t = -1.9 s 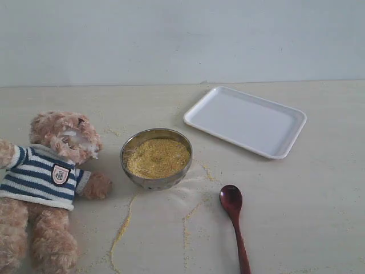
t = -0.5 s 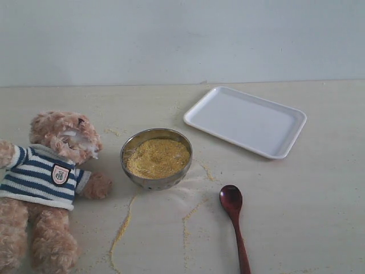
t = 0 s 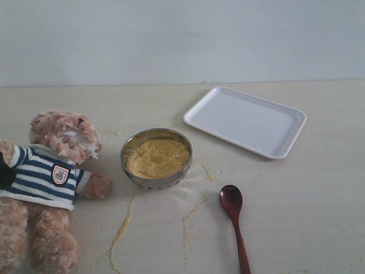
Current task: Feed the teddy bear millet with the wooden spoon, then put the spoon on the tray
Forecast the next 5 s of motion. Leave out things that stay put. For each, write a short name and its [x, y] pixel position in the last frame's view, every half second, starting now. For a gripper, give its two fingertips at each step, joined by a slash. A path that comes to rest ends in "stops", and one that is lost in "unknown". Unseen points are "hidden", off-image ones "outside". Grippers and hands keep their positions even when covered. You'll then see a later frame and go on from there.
teddy bear in striped sweater: [47, 188] [47, 188] [47, 187] [50, 180] [47, 163] [30, 131] [36, 152] [46, 145] [42, 140] stops
robot's left gripper: outside/[9, 179] outside/[35, 158] [1, 169]/[55, 177] [17, 177]/[67, 184] [33, 173]/[52, 175] outside/[5, 113] [5, 163]/[21, 155] [34, 151]/[46, 146] [30, 150]/[42, 144] stops
robot's right gripper: outside outside outside outside outside outside outside outside outside [364, 111]/outside [259, 196]/[260, 196]

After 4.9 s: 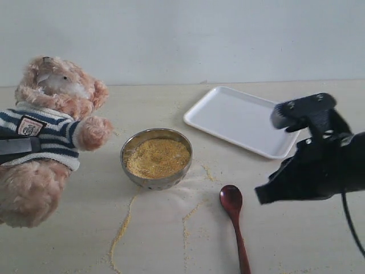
dark red wooden spoon: [236, 224] [236, 224] [236, 224] [236, 224] [236, 224] [236, 224] [234, 224] [233, 224] [231, 224] [231, 187] [231, 141]
robot's right gripper: [276, 181]/[277, 181] [250, 227]/[251, 226] [225, 253]/[259, 230] [224, 264]/[250, 252] [230, 254]/[256, 245] [237, 264]/[263, 255] [237, 265]/[263, 255] [236, 261]/[262, 251] [229, 255]/[250, 248] [247, 244]/[255, 242] [242, 206]/[249, 200]

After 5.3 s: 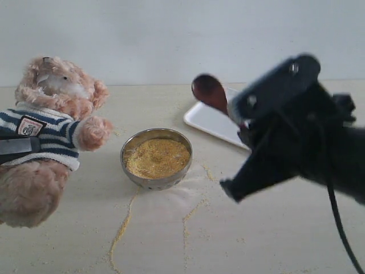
dark red wooden spoon: [231, 113] [256, 30] [273, 43] hidden hidden [241, 30] [191, 63] [208, 95] hidden hidden hidden
robot's right gripper: [243, 138]/[251, 131] [307, 45]/[315, 38] [288, 57]/[293, 49] outside outside [245, 45]/[252, 40] [208, 73]/[210, 64] [223, 104]/[226, 97] [245, 102]/[249, 95] [211, 98]/[218, 94] [224, 101]/[230, 95]

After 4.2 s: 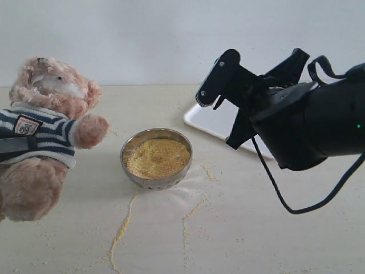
teddy bear in striped sweater: [39, 138] [39, 138] [39, 138] [39, 138] [39, 138] [39, 140] [40, 144] [40, 145] stops
dark red wooden spoon: hidden hidden hidden [198, 119] hidden hidden [177, 150] [178, 153] [177, 154] [175, 165] [179, 160]
robot's left gripper: [25, 148]/[38, 142] [25, 148]/[38, 142] [25, 148]/[38, 142] [25, 148]/[38, 142] [25, 148]/[38, 142] [25, 149]/[38, 143] [25, 154]/[38, 148] stops
robot's right gripper: [254, 98]/[259, 91] [212, 113]/[219, 109] [203, 102]/[209, 97] [212, 134]/[217, 127] [222, 107]/[221, 98] [197, 137]/[196, 129] [193, 147]/[192, 139] [188, 157]/[188, 149] [186, 159]/[188, 151] [181, 173]/[184, 166] [183, 160]/[186, 153]

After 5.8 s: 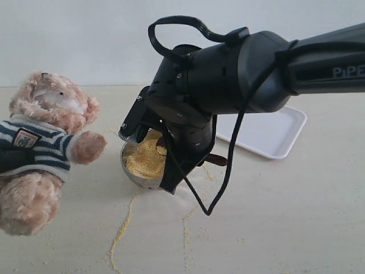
teddy bear in striped sweater: [39, 151] [42, 175] [48, 195] stops
dark red wooden spoon: [186, 153] [189, 141] [183, 129] [144, 109] [98, 124] [93, 135] [95, 131] [96, 127] hidden hidden hidden
robot's left gripper: [21, 160]/[35, 155] [23, 181]/[37, 170] [33, 228]/[47, 215] [37, 219]/[49, 205] [39, 217]/[51, 204] stops
robot's right gripper: [193, 159]/[197, 152] [206, 142]/[211, 136] [199, 148]/[204, 142] [147, 108]/[154, 103] [99, 131]/[105, 124] [106, 142]/[109, 133] [106, 137]/[107, 127] [111, 132]/[111, 122] [98, 124]/[97, 113] [97, 129]/[94, 119] [122, 101]/[123, 90]

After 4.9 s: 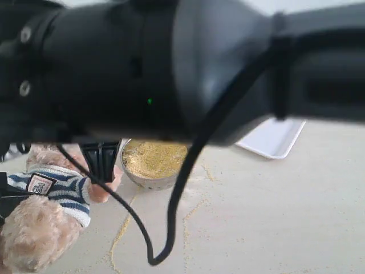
teddy bear in striped sweater: [51, 196] [46, 185] [43, 175] [42, 173] [42, 173] [42, 173] [43, 174] [46, 178] [48, 183] stops
dark red wooden spoon: hidden [196, 116] [185, 123] [169, 147] [172, 155] [180, 158] [184, 150] [196, 147] [120, 123] [90, 116] [90, 120]
robot's left gripper: [39, 215]/[51, 203] [31, 207]/[44, 194] [30, 190]/[42, 177] [31, 190]/[42, 176] [31, 190]/[43, 176] [31, 190]/[43, 176] [31, 190]/[43, 177] [36, 194]/[47, 182] [37, 201]/[49, 190] stops
robot's right gripper: [111, 114]/[110, 103] [210, 124]/[213, 116] [190, 126]/[191, 118] [181, 155]/[182, 148] [181, 162]/[183, 155] [188, 165]/[191, 158] [190, 157]/[194, 151] [197, 155]/[202, 150] [141, 123]/[148, 119] [102, 142]/[108, 135] [100, 125]/[103, 116]

